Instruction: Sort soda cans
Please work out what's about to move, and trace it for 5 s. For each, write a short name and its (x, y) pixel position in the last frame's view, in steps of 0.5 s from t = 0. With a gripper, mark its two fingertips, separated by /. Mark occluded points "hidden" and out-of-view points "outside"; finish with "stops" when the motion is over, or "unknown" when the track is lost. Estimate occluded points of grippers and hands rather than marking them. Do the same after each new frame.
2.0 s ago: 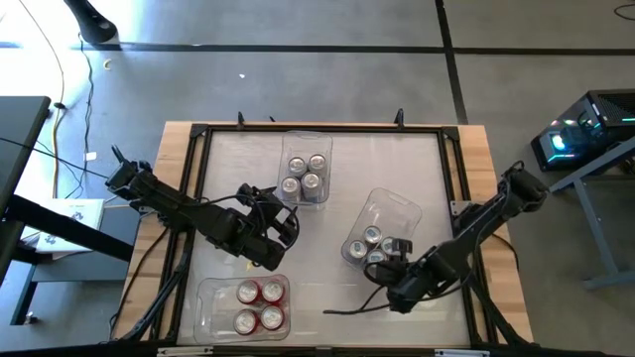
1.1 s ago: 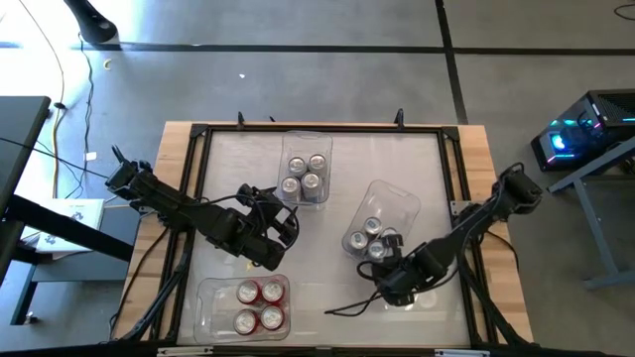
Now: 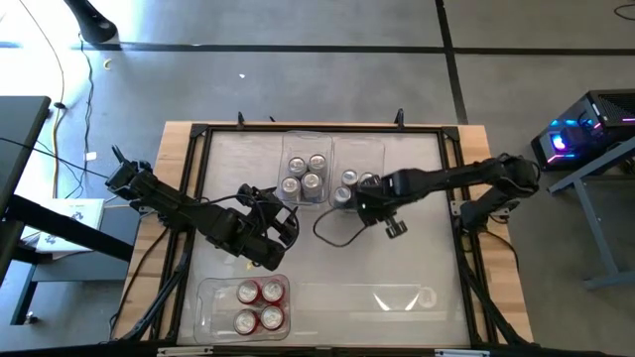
clear bin with red cans: (243, 308) (243, 308) (243, 308) (243, 308) (243, 308) (243, 308) (243, 308) (243, 308) (243, 308) (250, 307) (261, 305)
robot's left gripper: (277, 188)/(297, 206) (277, 188)/(297, 206) (277, 187)/(297, 205) (278, 188)/(298, 206) (281, 190)/(300, 208) (281, 191)/(301, 209) (268, 227)/(276, 251) (197, 271)/(216, 289) (186, 294)/(211, 302) (200, 299)/(218, 305) (226, 276)/(230, 278)
robot's right gripper: (375, 212)/(375, 212) (376, 210)/(375, 209) (387, 210)/(383, 202) (396, 188)/(397, 180) (382, 180)/(383, 173) (380, 179)/(382, 171) (396, 183)/(400, 176) (387, 200)/(389, 192) (385, 206)/(386, 197) stops

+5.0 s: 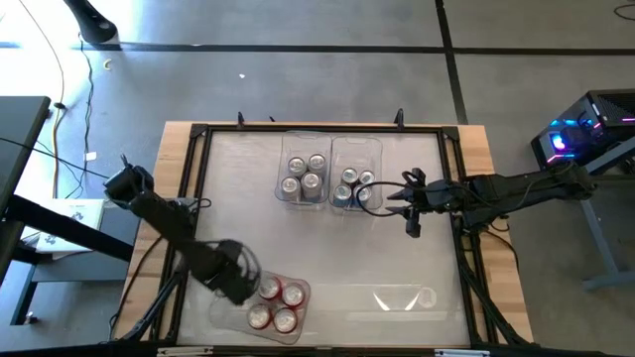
clear bin with red cans: (261, 305) (293, 286) (320, 269) (324, 268) (327, 266) (329, 265) (329, 265) (329, 264) (332, 264) (344, 266) (383, 264)
robot's left gripper: (226, 276)/(230, 278) (275, 239)/(276, 239) (311, 222)/(312, 222) (323, 219)/(329, 226) (329, 214)/(337, 227) (322, 218)/(329, 232) (317, 228)/(324, 244) stops
robot's right gripper: (385, 208)/(386, 199) (387, 215)/(388, 206) (392, 224)/(392, 215) (394, 257)/(391, 247) (380, 304)/(373, 295) (368, 311)/(358, 299) (357, 305)/(350, 293) (358, 311)/(351, 299) (356, 305)/(352, 298) (370, 305)/(370, 305) (404, 305)/(404, 304)

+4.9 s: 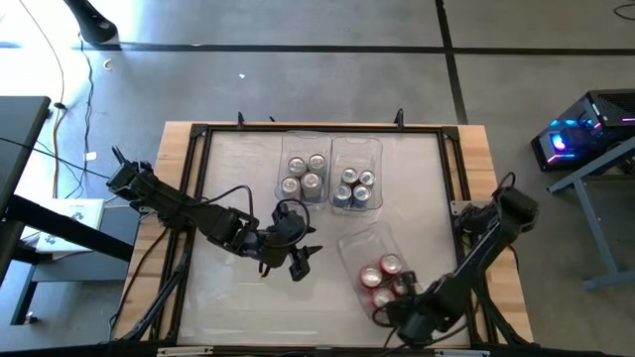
clear bin with red cans: (376, 270) (409, 243) (419, 223) (415, 197) (409, 178) (408, 173) stops
robot's left gripper: (316, 230)/(322, 246) (315, 230)/(322, 246) (315, 230)/(321, 245) (314, 231)/(321, 247) (314, 232)/(320, 248) (314, 232)/(320, 247) (313, 228)/(320, 244) (293, 199)/(300, 211) (261, 188)/(263, 197) (241, 185)/(241, 189) (240, 193)/(240, 194)
robot's right gripper: (398, 309)/(398, 309) (421, 283)/(421, 283) (425, 266)/(425, 266) (411, 233)/(411, 232) (411, 211)/(411, 211) (408, 211)/(407, 209) (410, 215)/(410, 205) (424, 225)/(422, 215) (419, 241)/(413, 230) (424, 215)/(423, 211) (412, 219)/(412, 219)

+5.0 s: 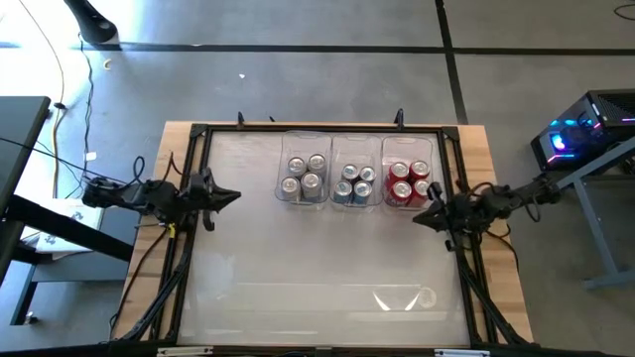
robot's left gripper: (240, 193)/(240, 194) (251, 200)/(251, 200) stops
robot's right gripper: (412, 219)/(412, 219) (403, 212)/(403, 212) (401, 216)/(401, 216) (397, 203)/(397, 203) stops

